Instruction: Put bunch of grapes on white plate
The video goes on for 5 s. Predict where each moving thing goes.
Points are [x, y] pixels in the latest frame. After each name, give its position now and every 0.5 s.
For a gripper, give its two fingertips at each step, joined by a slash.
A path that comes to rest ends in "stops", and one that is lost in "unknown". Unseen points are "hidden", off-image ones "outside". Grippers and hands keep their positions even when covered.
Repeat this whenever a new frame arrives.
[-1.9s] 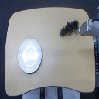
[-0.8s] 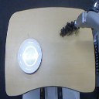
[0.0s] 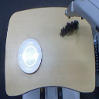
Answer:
bunch of dark grapes: [70, 28] [70, 28] [70, 28] [70, 29] [70, 29] [70, 29] [69, 29] [68, 29] [68, 29] [68, 27] [66, 27]
robot gripper: [69, 18]/[82, 19] [67, 19]/[80, 20] [66, 23]/[78, 24] [66, 26]/[78, 27] [67, 26]/[77, 27] [68, 26]/[77, 27] [68, 26]/[75, 27] [68, 26]/[72, 27] [69, 25]/[71, 25] [68, 23]/[71, 24] [66, 23]/[69, 23]

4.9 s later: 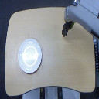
bunch of dark grapes: [68, 26] [59, 31] [50, 37] [39, 44] [31, 50] [30, 53] [30, 56] [30, 59] [29, 59] [30, 58] [30, 57]
robot gripper: [68, 22]/[71, 22] [59, 27]/[62, 28] [49, 33]/[52, 33] [39, 40]/[42, 40] [31, 46]/[34, 46] [29, 50]/[32, 50] [29, 52]/[32, 53] [29, 54]/[32, 55] [29, 55]/[33, 55] [27, 55]/[34, 55] [25, 55]/[36, 55]

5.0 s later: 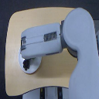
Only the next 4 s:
robot gripper: [25, 55]/[36, 55] [24, 53]/[36, 54] [22, 48]/[35, 48] [21, 41]/[35, 42] [31, 35]/[45, 36] [43, 28]/[57, 29] [56, 24]/[70, 25] [68, 23]/[82, 24] [74, 23]/[88, 24]

